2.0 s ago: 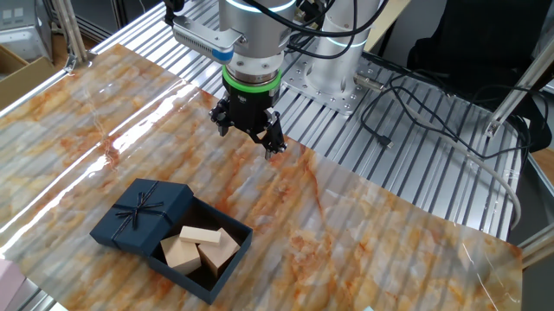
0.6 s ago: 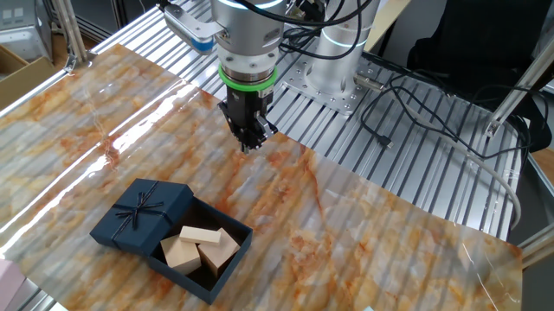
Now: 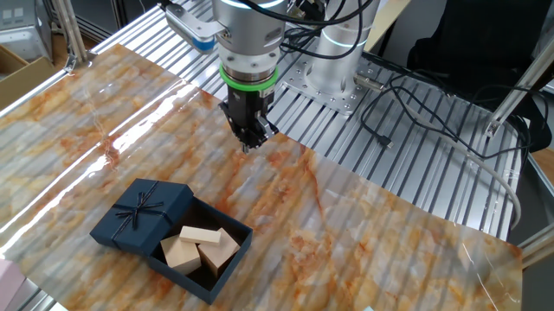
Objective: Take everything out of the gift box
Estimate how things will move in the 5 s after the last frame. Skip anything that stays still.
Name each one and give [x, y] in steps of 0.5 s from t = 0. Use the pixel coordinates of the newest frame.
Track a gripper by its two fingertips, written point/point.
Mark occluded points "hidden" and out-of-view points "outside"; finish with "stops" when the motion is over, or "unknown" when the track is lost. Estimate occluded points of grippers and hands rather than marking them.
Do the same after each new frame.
gripper: [248, 151]/[248, 151] [247, 157]/[247, 157] [240, 169]/[240, 169] [231, 184]/[231, 184] [227, 196]/[227, 196] [219, 213]/[219, 213] [211, 222]/[211, 222] [206, 226]/[206, 226] stops

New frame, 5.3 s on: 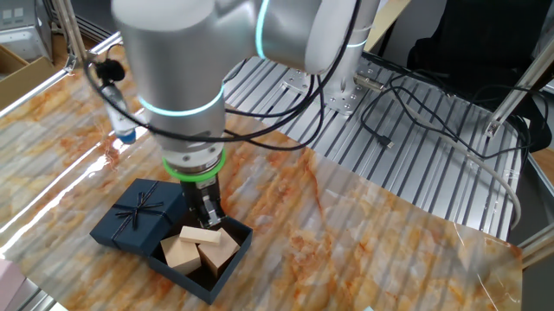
thin wooden block: [200, 236] [200, 236] [200, 236] [200, 236] [200, 236] [200, 236] [200, 236] [200, 236] [200, 236] [205, 234] [221, 228]
gripper: [207, 224]/[207, 224] [206, 226]/[206, 226] [206, 228]/[206, 223] [205, 234]/[205, 216] [199, 241]/[201, 222] [196, 244]/[200, 226] [196, 245]/[200, 226] [198, 245]/[201, 227] [199, 241]/[200, 231] [205, 240]/[205, 230] [223, 233]/[221, 224]

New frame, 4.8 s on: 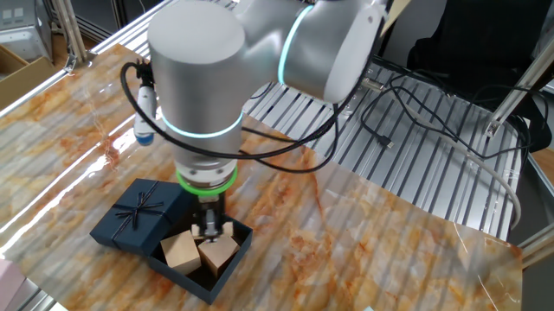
thin wooden block: [212, 231] [235, 224] [248, 229] [261, 234] [261, 232] [261, 232] [269, 240] [277, 247] [283, 255] [285, 272] [287, 286]
gripper: [214, 236]/[213, 226] [238, 228]/[234, 219] [262, 234]/[257, 226] [265, 238]/[258, 230] [265, 237]/[258, 230] [265, 237]/[258, 230] [265, 237]/[257, 230] [275, 243]/[267, 237] [295, 270]/[287, 263] [296, 288]/[289, 281] [293, 291]/[285, 283]

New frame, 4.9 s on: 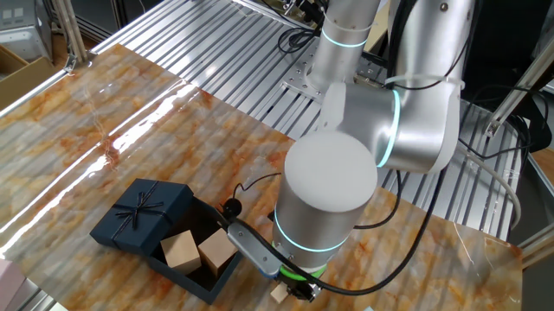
gripper: [293, 291]/[285, 283] [293, 292]/[284, 282] [301, 296]/[277, 270] [305, 294]/[277, 255] [302, 276]/[280, 244] [292, 275]/[269, 241] [278, 268]/[258, 231] [266, 272]/[240, 228] [257, 267]/[231, 236] [245, 263]/[218, 234] [238, 260]/[211, 231]

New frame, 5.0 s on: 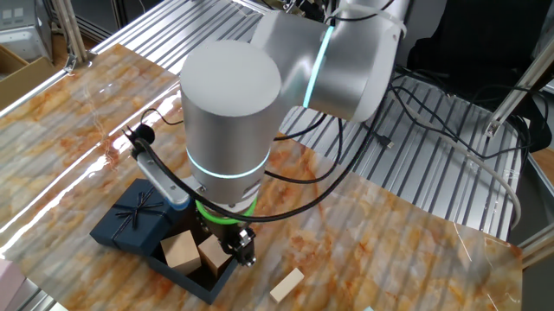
wooden cube: [218, 251] [218, 251] [218, 251] [218, 252] [218, 252] [219, 253] [220, 253] [221, 254] [223, 252] [226, 248] [231, 244]
gripper: [239, 261]/[212, 232] [231, 256]/[205, 227] [228, 257]/[204, 228] [226, 263]/[202, 233] [222, 267]/[199, 237] [225, 268]/[203, 237] [228, 269]/[206, 238] [228, 269]/[209, 242] [228, 264]/[211, 242] [236, 252]/[217, 232] [248, 248]/[229, 229]

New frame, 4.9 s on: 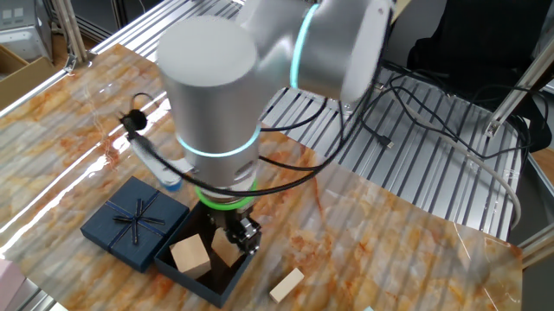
wooden cube: [231, 244] [233, 244] [231, 251] [231, 254] [232, 253] [232, 253] [232, 253] [232, 251] [231, 248] [231, 245] [247, 245]
gripper: [246, 249]/[227, 229] [246, 254]/[227, 234] [242, 259]/[223, 239] [241, 261]/[223, 241] [242, 260]/[223, 240] [242, 260]/[223, 240] [242, 259]/[223, 240] [230, 265]/[211, 245] [233, 259]/[214, 238] [237, 256]/[218, 235] [257, 257]/[239, 235]

